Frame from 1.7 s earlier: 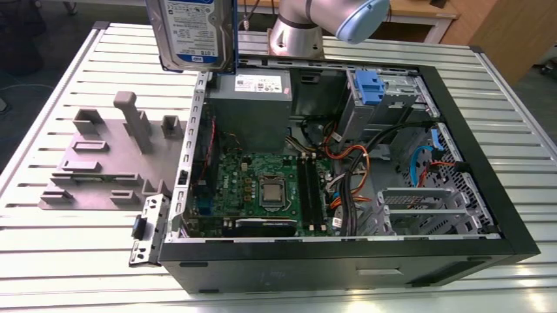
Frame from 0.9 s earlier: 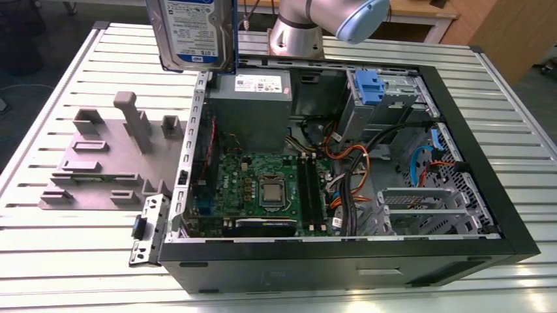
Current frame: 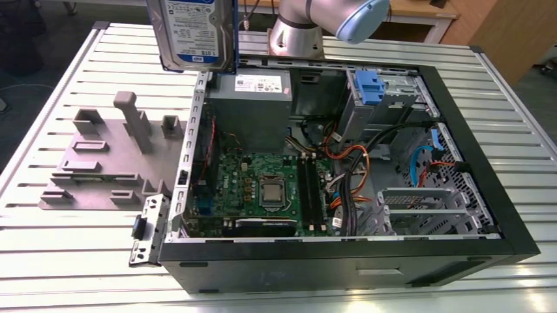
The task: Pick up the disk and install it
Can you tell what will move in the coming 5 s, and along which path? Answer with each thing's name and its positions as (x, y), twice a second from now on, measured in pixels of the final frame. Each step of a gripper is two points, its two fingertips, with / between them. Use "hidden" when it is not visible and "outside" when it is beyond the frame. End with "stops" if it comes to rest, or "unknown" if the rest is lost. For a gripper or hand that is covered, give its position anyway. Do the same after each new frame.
hard disk in blue caddy: (194, 17) (196, 17) (198, 17) (198, 18) (203, 20) (211, 21) (211, 22) (211, 24) (211, 26) (219, 28) (240, 30)
gripper: outside outside outside outside outside outside outside/(178, 0) outside/(178, 1) outside/(178, 4) outside/(190, 6) outside/(210, 8)

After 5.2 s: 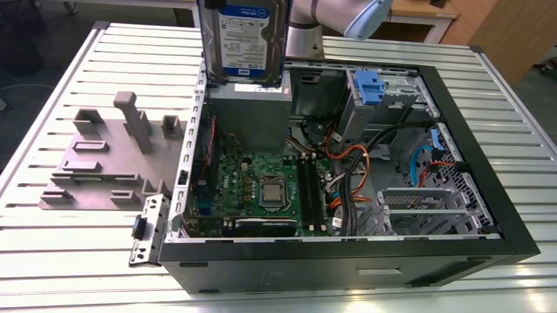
hard disk in blue caddy: (245, 30) (246, 34) (247, 37) (248, 37) (248, 37) (252, 38) (262, 39) (274, 41) (275, 48) (282, 53) (298, 55)
gripper: outside/(214, 8) (221, 1)/(218, 12) (221, 5)/(218, 16) (220, 5)/(218, 17) (220, 5)/(218, 17) (223, 5)/(221, 17) (237, 6)/(235, 18) (248, 8)/(246, 19) (248, 15)/(246, 27) (251, 21)/(250, 34) (268, 24)/(267, 37)

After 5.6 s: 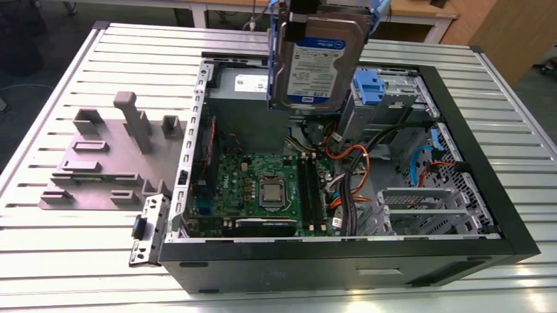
hard disk in blue caddy: (317, 57) (318, 58) (320, 58) (321, 59) (323, 59) (324, 62) (324, 64) (326, 67) stops
gripper: (290, 27)/(291, 39) (296, 28)/(297, 41) (296, 28)/(297, 40) (297, 28)/(298, 40) (297, 28)/(298, 40) (297, 30)/(298, 43) (298, 35)/(299, 47) (298, 35)/(299, 48) stops

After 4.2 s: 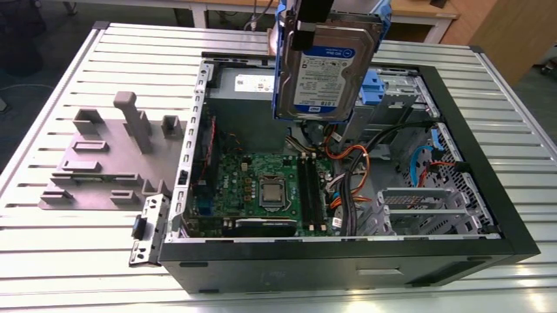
hard disk in blue caddy: (326, 67) (326, 69) (327, 72) (328, 76) (333, 77) (334, 77) (334, 77) (334, 77) (335, 78) (336, 82) (337, 87)
gripper: (298, 35)/(299, 48) (298, 37)/(299, 50) (299, 41)/(300, 54) (299, 44)/(300, 58) (304, 45)/(306, 59) (305, 45)/(306, 59) (305, 45)/(306, 59) (305, 45)/(306, 59) (305, 45)/(306, 59) (305, 49)/(307, 63) (306, 56)/(308, 71)

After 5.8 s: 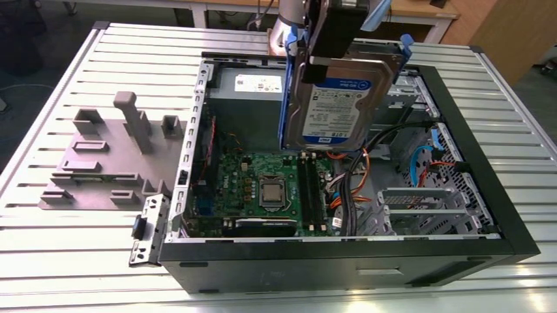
hard disk in blue caddy: (339, 96) (348, 98) (352, 98) (352, 98) (353, 98) (354, 98) (354, 99) (358, 100) (363, 102) (368, 104) (372, 109)
gripper: (308, 64)/(310, 80) (318, 65)/(321, 81) (321, 65)/(324, 81) (321, 65)/(324, 81) (321, 65)/(324, 81) (322, 65)/(325, 81) (322, 66)/(325, 81) (323, 68)/(325, 85) (327, 69)/(330, 86) (339, 70)/(343, 86) (343, 75)/(347, 92)

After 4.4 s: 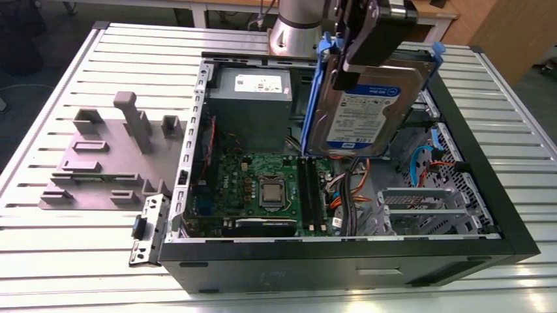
hard disk in blue caddy: (367, 103) (372, 108) (376, 113) (382, 119) (391, 122) (403, 124) (410, 132) (423, 135) (435, 138) (447, 143) (456, 147)
gripper: (337, 70)/(341, 86) (342, 74)/(346, 91) (344, 80)/(349, 98) (348, 86)/(353, 105) (362, 89)/(367, 108) (373, 92)/(379, 110) (380, 98)/(387, 117) (393, 102)/(400, 122) (409, 104)/(417, 124) (420, 110)/(429, 131) (431, 115)/(441, 136)

